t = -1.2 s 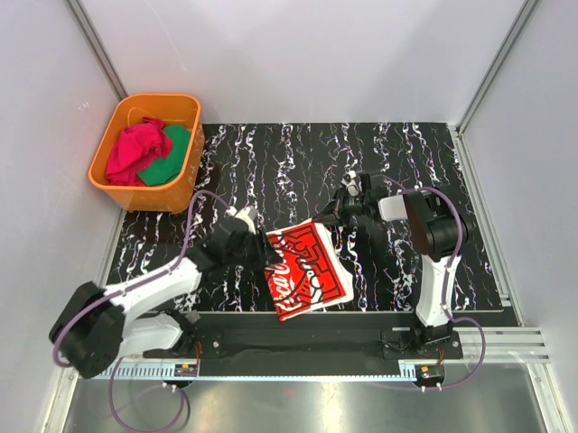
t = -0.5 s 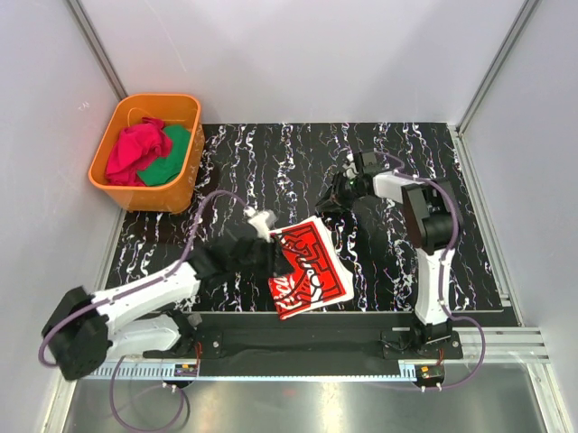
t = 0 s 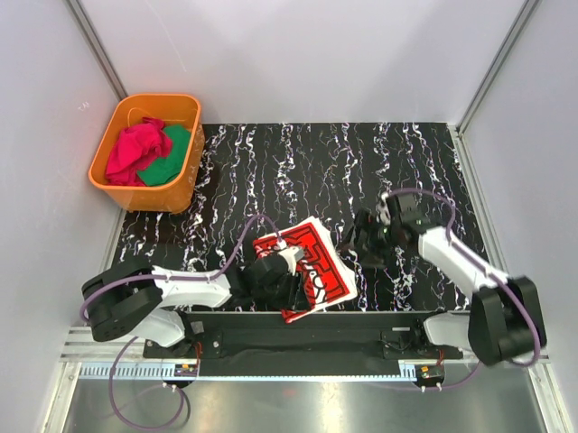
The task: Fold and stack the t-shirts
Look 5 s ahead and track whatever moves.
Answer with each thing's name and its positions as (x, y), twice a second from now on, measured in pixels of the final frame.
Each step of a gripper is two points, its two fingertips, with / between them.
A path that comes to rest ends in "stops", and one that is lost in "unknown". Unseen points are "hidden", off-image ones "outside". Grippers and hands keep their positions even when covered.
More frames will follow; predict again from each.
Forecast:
folded red and white Coca-Cola t-shirt: (304, 269) (305, 271) (305, 270) (309, 263) (342, 244) (376, 246) (407, 253) (433, 259) (441, 262) (450, 265) (454, 268)
robot's left gripper: (303, 306)/(311, 308) (332, 287)/(341, 290) (313, 269)/(322, 272) (296, 265)/(306, 267) (288, 264)/(298, 267) (288, 266)/(297, 270) (294, 266)/(301, 270) (292, 263)/(299, 268) stops
robot's right gripper: (338, 250)/(359, 263) (343, 284)/(364, 302) (336, 281)/(349, 296) (342, 277)/(342, 277) (386, 247)/(386, 247) (435, 260)/(435, 260) (460, 271)/(460, 271) (474, 284)/(474, 284) (484, 291)/(484, 291) (490, 294)/(490, 294) (497, 291)/(502, 306)

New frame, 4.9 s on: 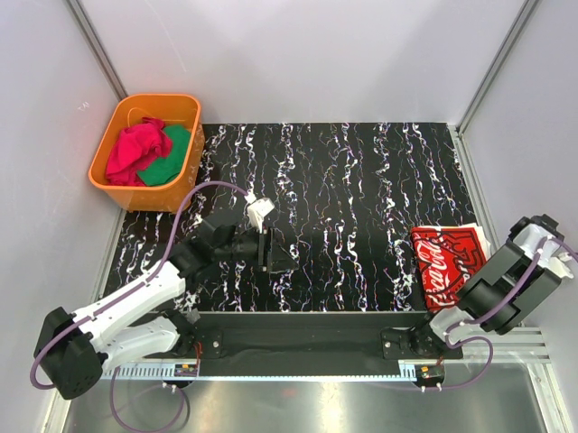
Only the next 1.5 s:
robot's left gripper: (292, 261)/(299, 265) (291, 259)/(297, 264) (288, 261)/(295, 265) (266, 259)/(278, 265)
robot's right gripper: (496, 293)/(500, 303) (502, 272)/(511, 303) (484, 268)/(488, 281) (350, 226)/(372, 237)

